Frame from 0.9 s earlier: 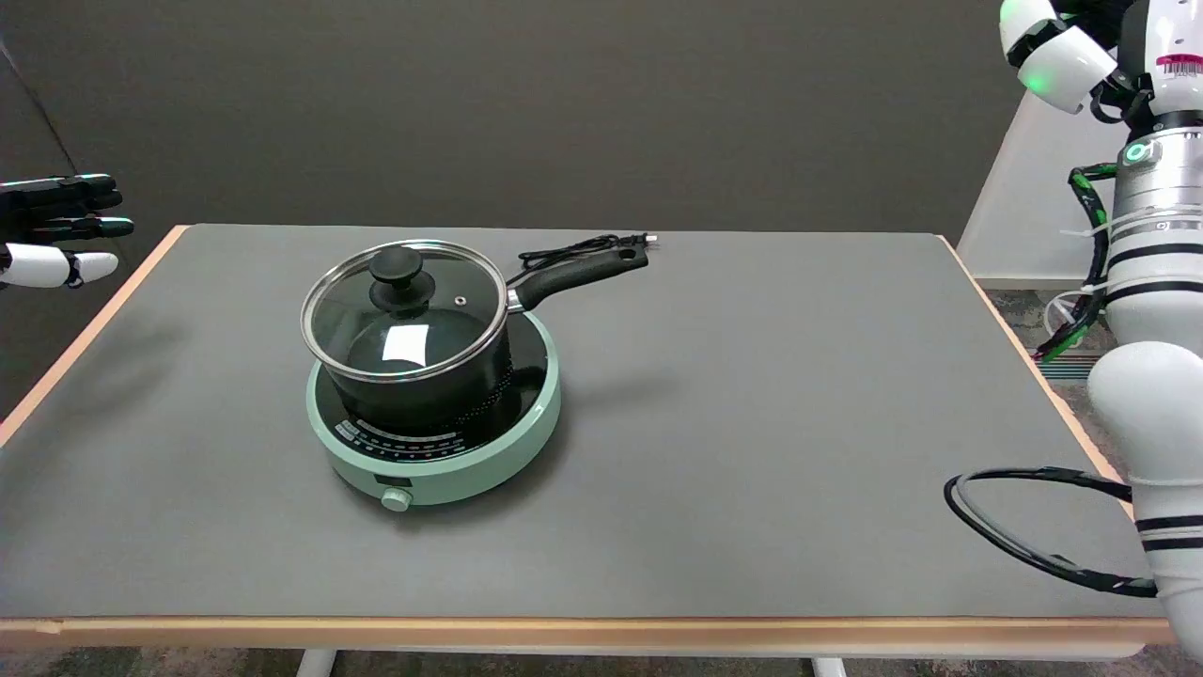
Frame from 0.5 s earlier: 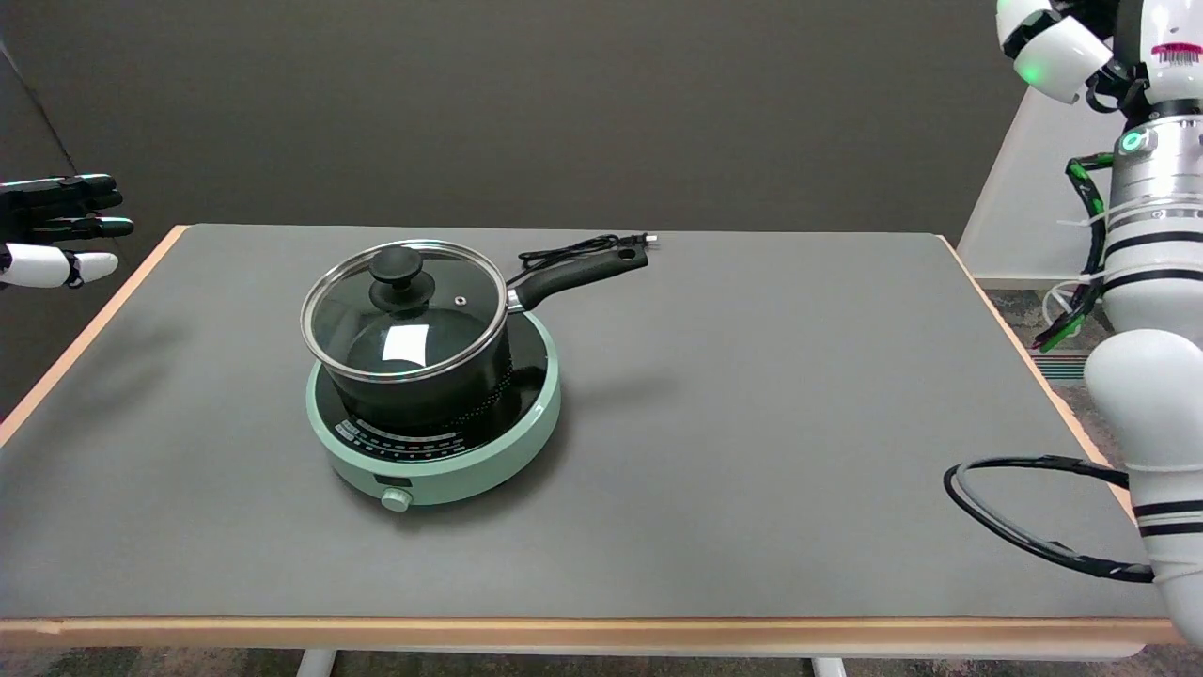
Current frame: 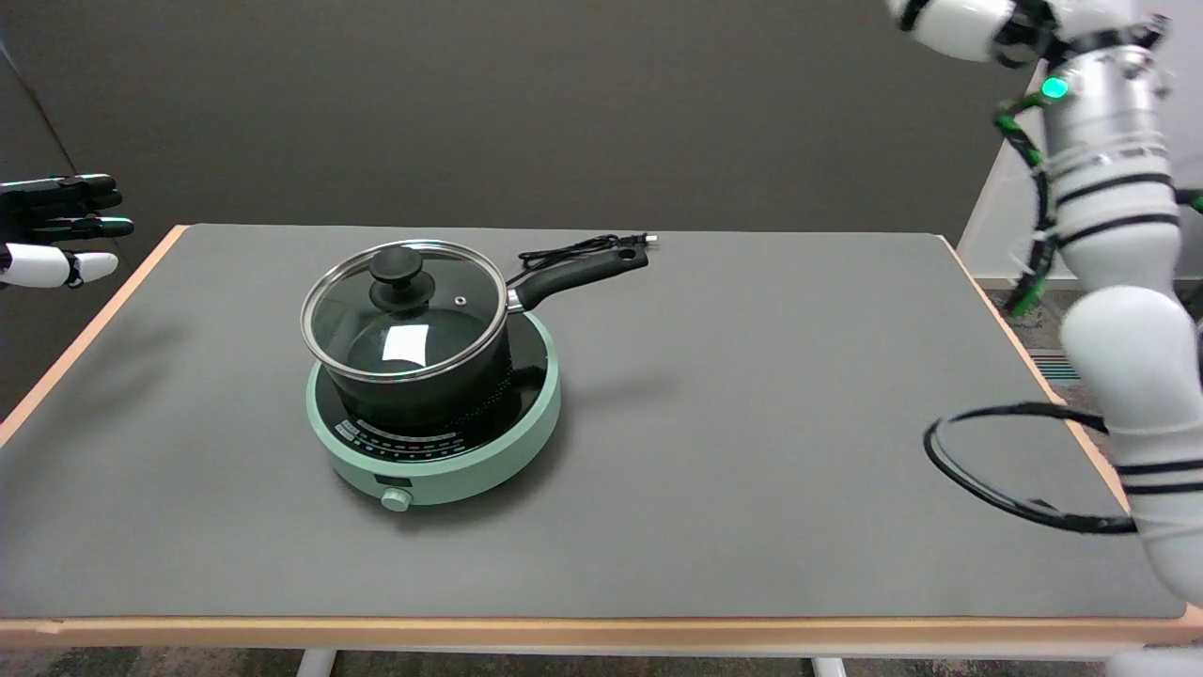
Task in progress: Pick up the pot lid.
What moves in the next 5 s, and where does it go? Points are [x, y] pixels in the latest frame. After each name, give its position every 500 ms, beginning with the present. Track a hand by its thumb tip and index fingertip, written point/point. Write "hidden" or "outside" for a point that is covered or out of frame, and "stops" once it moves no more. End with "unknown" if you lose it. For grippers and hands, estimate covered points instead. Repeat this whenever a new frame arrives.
right robot hand: outside outside [481, 39]/[472, 0] [429, 114]/[398, 57] [384, 189]/[333, 128] [354, 248]/[288, 188] [359, 273]/[296, 219] [378, 281]/[320, 231] [393, 292]/[332, 243] [397, 295]/[342, 251] [398, 298]/[352, 259]

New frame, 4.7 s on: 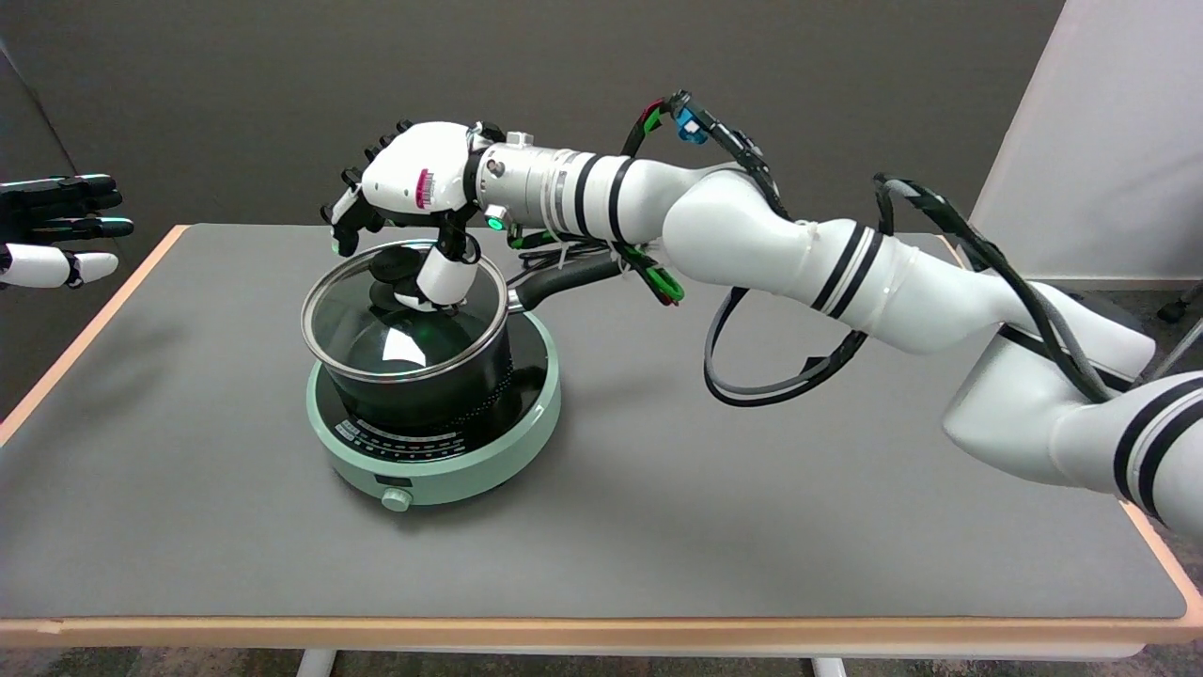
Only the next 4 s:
glass pot lid: [404, 307] [404, 307] [404, 307] [404, 307] [393, 296] [385, 290] [377, 275] [368, 227] [401, 150]
right robot hand: [397, 295]/[346, 254] [398, 300]/[356, 263] [400, 304]/[367, 272] [397, 301]/[372, 273] [390, 301]/[371, 268] [391, 301]/[367, 266] [398, 286]/[367, 256] [397, 238]/[359, 212] [430, 169]/[390, 137]

